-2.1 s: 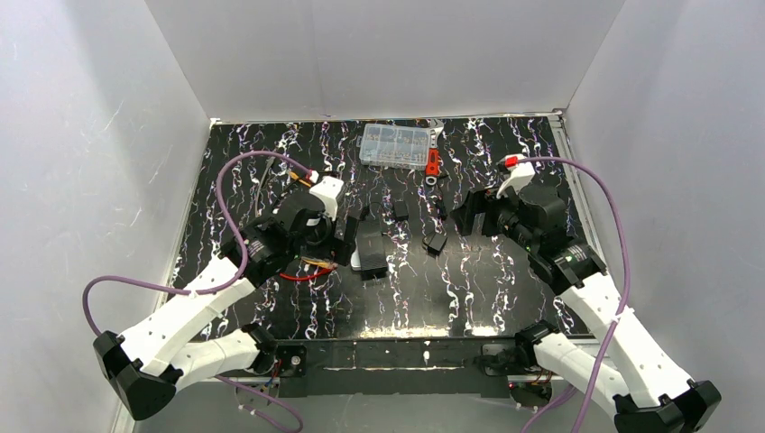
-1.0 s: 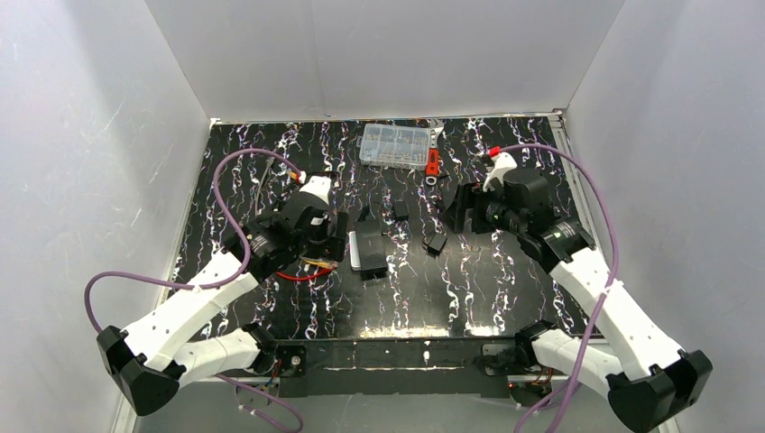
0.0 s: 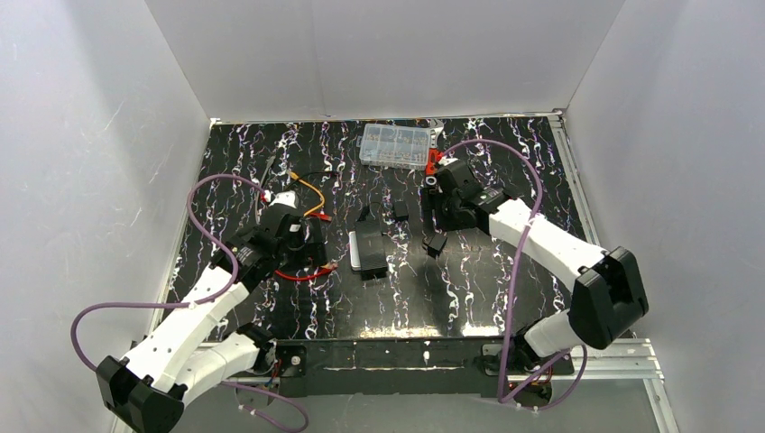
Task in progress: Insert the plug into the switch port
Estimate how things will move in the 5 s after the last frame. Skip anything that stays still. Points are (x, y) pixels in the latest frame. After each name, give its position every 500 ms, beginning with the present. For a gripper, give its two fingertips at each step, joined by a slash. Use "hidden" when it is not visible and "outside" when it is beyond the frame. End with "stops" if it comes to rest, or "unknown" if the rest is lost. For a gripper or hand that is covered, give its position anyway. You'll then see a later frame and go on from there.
black power adapter with cable and plug: (435, 242) (435, 242) (435, 242) (435, 242) (435, 242) (435, 247) (428, 268) (424, 288) (421, 310) (430, 341) (423, 344)
left gripper: (323, 264)/(318, 226) (327, 265)/(321, 226) (327, 267)/(322, 226) (327, 267)/(322, 226) (327, 267)/(322, 226) (328, 267)/(322, 226) (331, 266)/(326, 220) (345, 275)/(338, 240) (360, 286)/(350, 262) (352, 304)/(352, 278) (347, 313)/(351, 297)
right gripper: (440, 230)/(426, 225) (447, 219)/(430, 216) (447, 205)/(429, 202) (445, 210)/(433, 209) (442, 213)/(436, 213) (441, 214)/(436, 214) (433, 227)/(428, 225) (429, 259)/(424, 255) (426, 293)/(421, 288) (422, 313)/(417, 308) (416, 317)/(411, 312)

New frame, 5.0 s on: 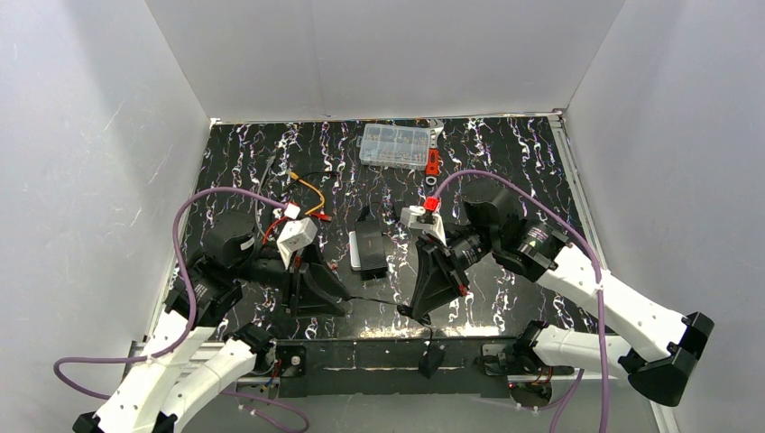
black power adapter with cable and plug: (423, 344) (419, 341) (411, 328) (358, 312) (378, 316) (383, 318) (384, 318) (385, 318) (386, 318) (387, 318) (410, 310)
left gripper: (347, 313)/(351, 297) (346, 311)/(346, 303) (348, 306)/(348, 300) (361, 299)/(361, 294) (363, 303)/(364, 297) (362, 305)/(364, 299) (361, 305)/(362, 299) (356, 299)/(359, 280) (350, 290)/(356, 256) (344, 282)/(353, 232) (359, 267)/(362, 217)
right gripper: (416, 317)/(411, 312) (413, 316)/(408, 311) (408, 312)/(404, 307) (406, 302)/(401, 288) (390, 288)/(386, 270) (380, 297)/(372, 279) (370, 302)/(365, 292) (378, 297)/(374, 289) (390, 290)/(386, 283) (402, 282)/(399, 278) (423, 266)/(421, 261)

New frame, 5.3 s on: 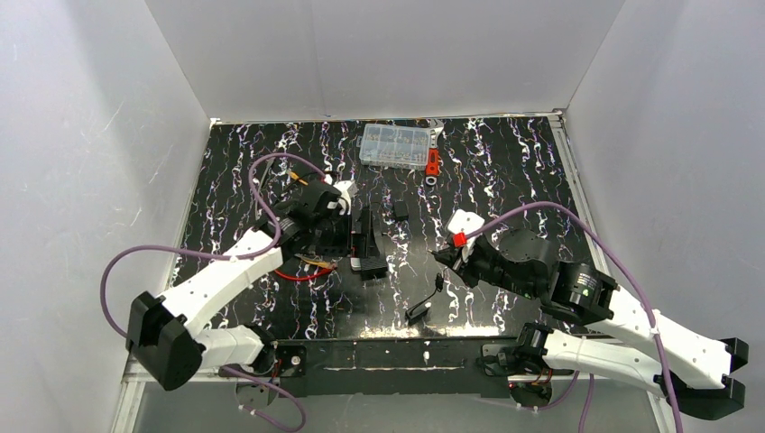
black network switch with blue ports: (371, 249) (371, 249) (371, 249) (371, 249) (371, 249) (371, 250) (370, 253) (365, 273) (362, 292) (364, 300) (367, 299)
left gripper: (367, 258)/(367, 209) (372, 244)/(371, 200) (346, 231)/(382, 226) (350, 232)/(391, 230) (353, 233)/(396, 233) (354, 234)/(392, 234) (353, 236)/(389, 240) (355, 256)/(385, 267) (355, 277)/(382, 293) (357, 287)/(382, 304) (360, 287)/(384, 304)
right gripper: (435, 257)/(433, 252) (431, 259)/(429, 254) (428, 262)/(426, 257) (430, 263)/(427, 258) (431, 263)/(429, 258) (432, 264)/(429, 259) (432, 265)/(430, 260) (438, 273)/(436, 268) (444, 286)/(441, 281) (446, 294)/(444, 289) (448, 294)/(445, 289)

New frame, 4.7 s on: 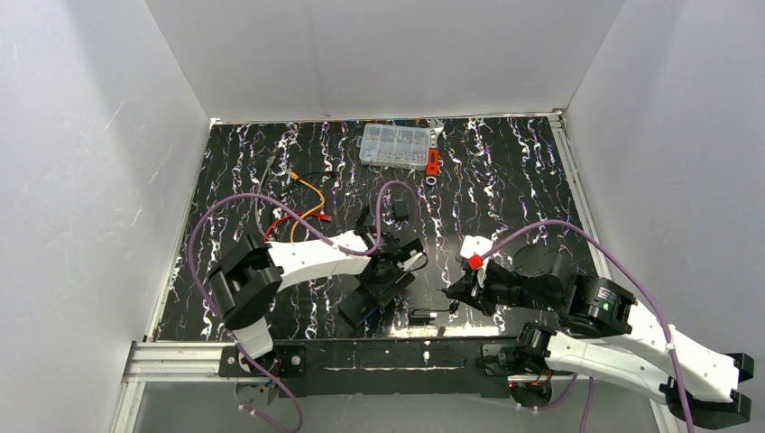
black power adapter with cable and plug: (427, 315) (427, 315) (427, 315) (427, 315) (427, 315) (427, 315) (427, 315) (427, 314) (436, 304) (471, 270) hidden
black network switch with blue ports: (366, 300) (368, 299) (370, 297) (371, 296) (372, 294) (372, 294) (372, 291) (369, 279) (362, 269) stops
left gripper: (360, 287)/(384, 305) (359, 287)/(385, 303) (359, 287)/(386, 301) (350, 304)/(381, 312) (338, 325)/(375, 327) (333, 325)/(372, 325) (335, 317)/(373, 318) (337, 297)/(367, 297) (351, 285)/(359, 254) (358, 284)/(362, 248) (358, 280)/(364, 246)
right gripper: (447, 294)/(445, 289) (448, 293)/(446, 288) (449, 292)/(447, 287) (448, 293)/(446, 288) (447, 294)/(445, 289) (446, 294)/(443, 289) (446, 295)/(443, 291) (443, 289)/(441, 284) (451, 262)/(449, 257) (464, 238)/(461, 234) (449, 246)/(445, 241)

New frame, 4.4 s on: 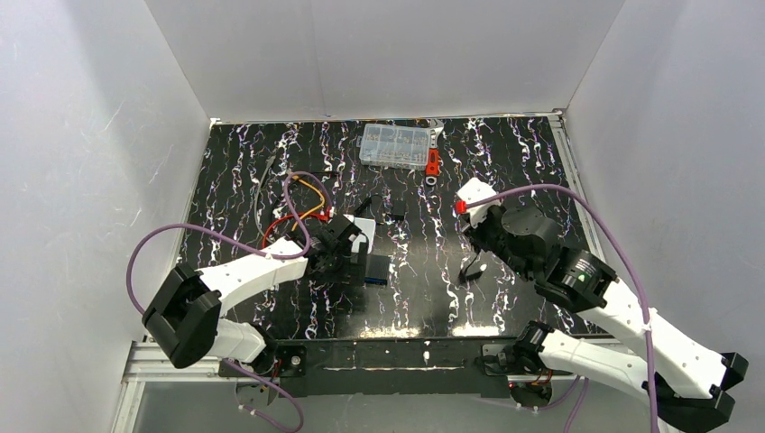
black power adapter with cable and plug: (471, 270) hidden hidden hidden hidden hidden (476, 246) stops
right gripper: (467, 237)/(464, 232) (452, 245)/(448, 240) (436, 252)/(433, 248) (421, 260)/(417, 255) (412, 273)/(409, 269) (408, 279)/(405, 274) (405, 283)/(401, 278) (403, 283)/(399, 279) stops

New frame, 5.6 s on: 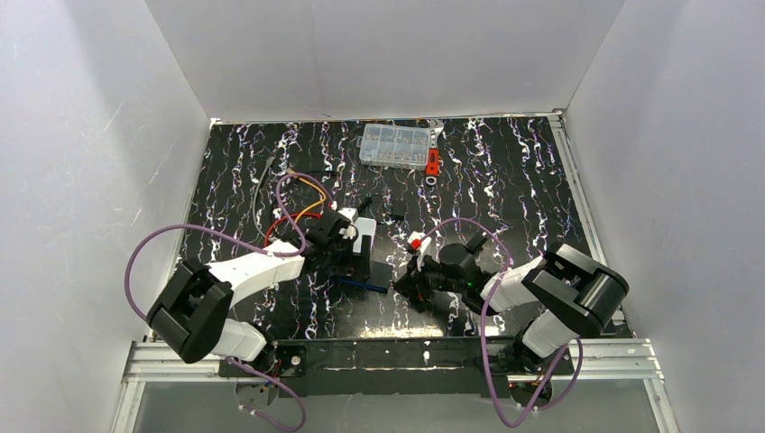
black network switch with blue ports: (365, 275) (363, 276) (361, 278) (360, 282) (358, 285) (358, 289) (361, 296) (365, 297) stops
left gripper: (361, 281)/(367, 248) (360, 283)/(366, 251) (358, 287)/(364, 254) (356, 290)/(363, 258) (356, 294)/(363, 260) (355, 298)/(363, 264) (357, 304)/(366, 269) (360, 305)/(368, 269) (362, 304)/(370, 267) (364, 295)/(372, 256) (365, 284)/(373, 243)
right gripper: (396, 287)/(393, 282) (395, 287)/(392, 282) (393, 287)/(391, 282) (392, 288)/(389, 283) (391, 290)/(388, 285) (390, 293)/(388, 289) (394, 301)/(391, 296) (398, 302)/(394, 297) (400, 302)/(396, 297) (410, 298)/(406, 293) (422, 293)/(417, 288)

